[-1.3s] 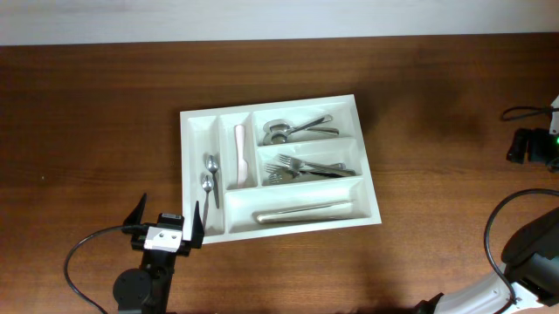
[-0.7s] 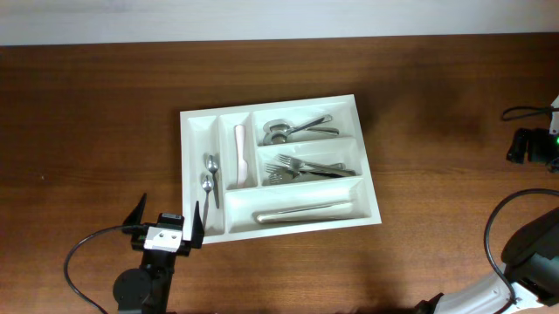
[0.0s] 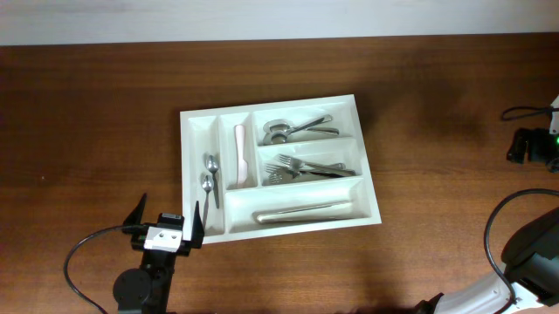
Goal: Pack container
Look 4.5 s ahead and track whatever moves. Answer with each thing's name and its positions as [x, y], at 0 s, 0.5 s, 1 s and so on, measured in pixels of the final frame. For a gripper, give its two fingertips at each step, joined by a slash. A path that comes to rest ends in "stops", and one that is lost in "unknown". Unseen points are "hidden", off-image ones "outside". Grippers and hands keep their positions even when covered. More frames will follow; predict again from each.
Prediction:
robot's right gripper: [509, 156]/[553, 166] [528, 123]/outside [493, 70]/outside [421, 165]/[489, 145] [415, 187]/[484, 175] [404, 189]/[466, 175] [390, 189]/[442, 176] [395, 193]/[445, 183] stops

